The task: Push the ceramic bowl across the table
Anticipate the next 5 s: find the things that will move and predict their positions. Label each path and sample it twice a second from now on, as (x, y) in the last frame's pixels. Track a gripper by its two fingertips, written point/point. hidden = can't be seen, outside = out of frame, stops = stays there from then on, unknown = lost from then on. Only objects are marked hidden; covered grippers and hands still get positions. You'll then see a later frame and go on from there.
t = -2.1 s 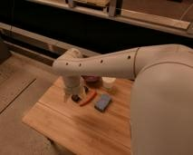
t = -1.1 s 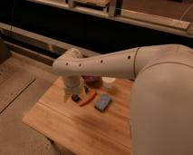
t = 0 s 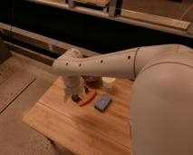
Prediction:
purple ceramic bowl: (91, 75) (91, 75) (91, 75) (91, 75) (91, 75) (91, 75) (91, 75) (91, 75) (92, 74) (93, 73) (95, 70)
robot's right gripper: (67, 102)/(86, 100) (69, 102)/(85, 100) (76, 101)/(78, 101) (77, 99)/(79, 99) (81, 93)/(83, 93) (87, 92)/(89, 92) (92, 91)/(93, 91) (94, 86)/(95, 86) (86, 84)/(87, 84) (90, 80)/(91, 80) (95, 76)/(96, 76)

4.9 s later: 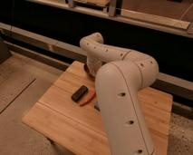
purple ceramic bowl: (94, 70) (97, 68) hidden (98, 65) hidden hidden (99, 67) hidden hidden hidden hidden
robot's right gripper: (96, 76)/(97, 76) (91, 78)/(92, 78) (96, 74)/(97, 74) (102, 71)/(103, 71) (95, 72)/(96, 71) (95, 75)/(96, 75) (99, 73)/(100, 73) (102, 71)/(103, 71) (101, 70)/(102, 70) (98, 71)/(103, 70) (94, 71)/(108, 70)

